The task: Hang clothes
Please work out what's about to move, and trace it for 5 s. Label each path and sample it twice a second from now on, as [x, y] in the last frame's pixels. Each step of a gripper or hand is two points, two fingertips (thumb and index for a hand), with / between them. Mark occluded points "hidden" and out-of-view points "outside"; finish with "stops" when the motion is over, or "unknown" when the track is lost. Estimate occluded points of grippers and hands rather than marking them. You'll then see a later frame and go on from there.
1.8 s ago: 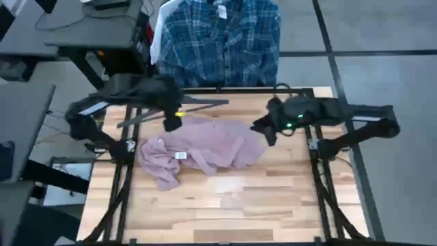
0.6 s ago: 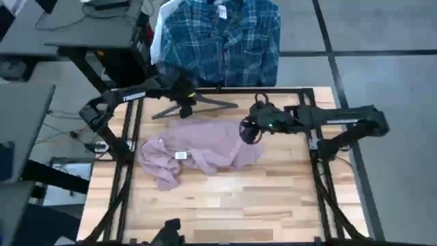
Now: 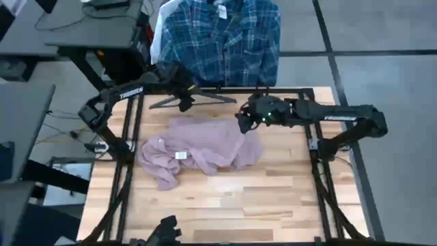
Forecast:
gray clothes hanger: [193, 100] [191, 112] [194, 121] [196, 125] stops
pink shirt: [198, 148] [198, 149] [201, 152] [204, 160] stops
blue plaid shirt: [221, 44] [221, 44] [221, 44] [221, 44] [221, 44] [221, 44] [221, 44] [224, 44] [228, 43] [232, 43] [231, 49]
gray clothes hanger: hidden hidden hidden hidden hidden hidden hidden hidden hidden [232, 7] [227, 18]
white shirt: [213, 42] [213, 42] [213, 42] [213, 42] [213, 42] [214, 42] [214, 42] [216, 42] [219, 41] [222, 40] [223, 40]
human hand on the right: outside outside outside outside outside outside [317, 194]/[328, 187] [322, 198]/[333, 192] [332, 206]/[341, 200] [341, 213]/[349, 209] [355, 241]/[361, 237]
robot's left gripper: [194, 95]/[195, 101] [180, 112]/[181, 117] [177, 126]/[179, 130] [172, 116]/[174, 122] [179, 89]/[181, 96] [181, 90]/[184, 96] [180, 88]/[183, 93] [180, 85]/[184, 90] [179, 85]/[184, 89] [179, 85]/[184, 90] [181, 73]/[185, 79]
robot's right gripper: [235, 115]/[241, 110] [236, 111]/[242, 106] [237, 107]/[243, 102] [240, 109]/[246, 104] [238, 89]/[245, 84] [269, 26]/[277, 20] [273, 10]/[279, 3] [261, 21]/[263, 15] [250, 25]/[251, 23] [268, 15]/[269, 14] [273, 32]/[274, 31]

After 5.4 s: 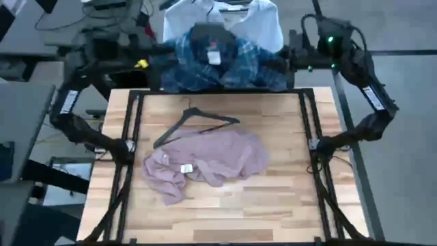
blue plaid shirt: [220, 66] [208, 91] [207, 104] [207, 104] [208, 103] [209, 104] [209, 104] [208, 103] [208, 103] [209, 106] [213, 118]
gray clothes hanger: [214, 46] [203, 84] [200, 105] [201, 104] [201, 103] [200, 102] [195, 100] [191, 98] [182, 99] [176, 98] [184, 85]
robot's left gripper: [175, 50]/[179, 60] [171, 60]/[173, 71] [179, 80]/[178, 91] [177, 85]/[176, 96] [198, 85]/[198, 97] [202, 93]/[202, 95] [190, 90]/[190, 92] [187, 87]/[187, 88] [186, 87]/[186, 89] [164, 97]/[164, 99] [154, 70]/[153, 72]
robot's right gripper: [262, 61]/[262, 60] [249, 93]/[249, 92] [250, 105]/[249, 104] [250, 102]/[250, 100] [250, 101]/[249, 100] [250, 103]/[250, 100] [267, 100]/[269, 93] [267, 109]/[270, 97] [258, 109]/[258, 108] [293, 100]/[293, 100] [282, 114]/[282, 114]

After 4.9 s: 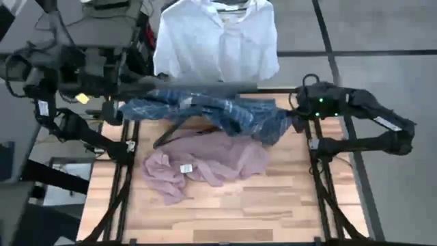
blue plaid shirt: [215, 115] [209, 128] [280, 116] [298, 144] [279, 152] [272, 156] stops
gray clothes hanger: [179, 92] [198, 65] [199, 76] [199, 73] [191, 82] [180, 93] [174, 103] [173, 115] [172, 127] [172, 132] [174, 133]
robot's left gripper: [154, 83]/[153, 85] [163, 56]/[163, 58] [173, 66]/[173, 68] [168, 63]/[168, 65] [173, 71]/[173, 72] [173, 82]/[174, 83] [169, 83]/[170, 84] [177, 102]/[177, 103] [179, 120]/[181, 122] [176, 122]/[180, 129] [175, 116]/[179, 123]
robot's right gripper: [288, 113]/[288, 113] [279, 107]/[279, 107] [356, 72]/[356, 72] [357, 137]/[357, 137] [278, 151]/[278, 151] [277, 151]/[277, 151] [276, 164]/[281, 158] [273, 160]/[279, 154] [273, 162]/[279, 155] [275, 163]/[280, 157] [288, 162]/[291, 154]

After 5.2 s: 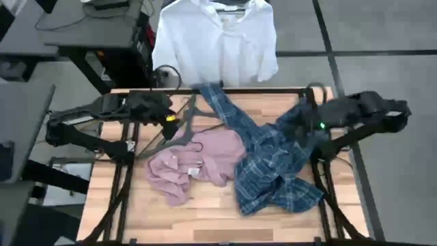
white shirt: [216, 42] [216, 42] [216, 42] [216, 42] [218, 44] [217, 46] [222, 44] [256, 44] [255, 55] [251, 74] [249, 92]
gray clothes hanger: [223, 6] [223, 6] [223, 6] [223, 6] [219, 8] [217, 8] [224, 5] [248, 5] [241, 24] [238, 48] [234, 72]
human hand on the right: outside outside [318, 215]/[329, 205] [307, 197]/[306, 180] [291, 199]/[296, 185] [290, 198]/[295, 186] [307, 207]/[310, 191] [330, 226]/[337, 217] outside outside outside
robot's left gripper: [176, 113]/[181, 119] [172, 100]/[177, 106] [167, 92]/[172, 98] [171, 91]/[176, 96] [173, 93]/[178, 97] [173, 93]/[178, 97] [173, 93]/[178, 98] [173, 87]/[179, 92] [172, 72]/[177, 77] [165, 47]/[168, 56] [200, 62]/[203, 73]
robot's right gripper: [279, 133]/[282, 125] [264, 55]/[271, 49] [272, 17]/[278, 13] [267, 16]/[272, 11] [259, 17]/[260, 10] [254, 24]/[254, 19] [261, 9]/[262, 8] [284, 2]/[284, 1] [292, 12]/[292, 10] [292, 40]/[292, 38] [288, 61]/[287, 59]

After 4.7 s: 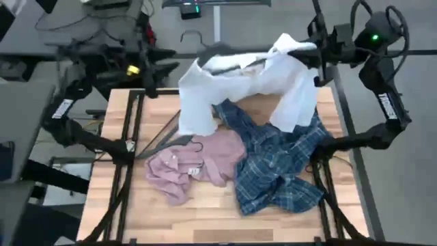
white shirt: [249, 84] [249, 92] [251, 91] [252, 90] [250, 90] [238, 89] [220, 86] [220, 87] [215, 87] [215, 83] [232, 86]
gray clothes hanger: [238, 59] [232, 70] [229, 68] [228, 69] [229, 68] [220, 67] [210, 61] [209, 57] [208, 57] [210, 59] [206, 49]
robot's left gripper: [177, 53]/[180, 63] [202, 62]/[204, 74] [189, 63]/[192, 75] [200, 59]/[203, 71] [210, 60]/[212, 66] [196, 62]/[196, 64] [196, 57]/[197, 58] [196, 54]/[197, 56] [197, 56]/[198, 57] [192, 67]/[192, 69] [188, 46]/[189, 48]
robot's right gripper: [290, 50]/[289, 47] [286, 61]/[286, 58] [281, 55]/[280, 53] [279, 56]/[279, 53] [278, 56]/[278, 53] [292, 39]/[295, 33] [257, 65]/[262, 58] [235, 59]/[240, 53] [229, 51]/[234, 48] [264, 36]/[264, 36] [255, 57]/[255, 57]

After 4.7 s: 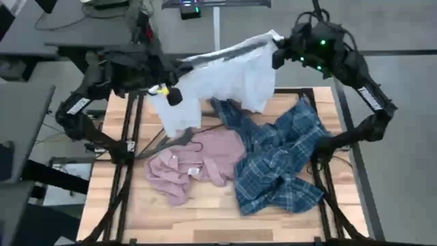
white shirt: [215, 81] [243, 90] [296, 123] [303, 148] [289, 154] stops
gray clothes hanger: [212, 59] [202, 42] [196, 50] [191, 66] [185, 83] [182, 98] [193, 105] [200, 106] [199, 103] [203, 86] [215, 44]
robot's left gripper: [192, 65]/[193, 67] [181, 32]/[182, 34] [183, 55]/[184, 57] [184, 61]/[184, 62] [183, 79]/[184, 81] [183, 89]/[184, 91] [191, 98]/[191, 99] [193, 95]/[193, 96] [193, 94]/[193, 96] [189, 83]/[190, 89] [171, 60]/[175, 68]
robot's right gripper: [274, 39]/[274, 39] [254, 67]/[254, 67] [359, 75]/[359, 75] [319, 109]/[319, 109] [285, 110]/[285, 110] [273, 119]/[276, 114] [254, 104]/[255, 94] [247, 109]/[248, 99] [246, 112]/[247, 107] [247, 103]/[247, 102] [255, 67]/[255, 66]

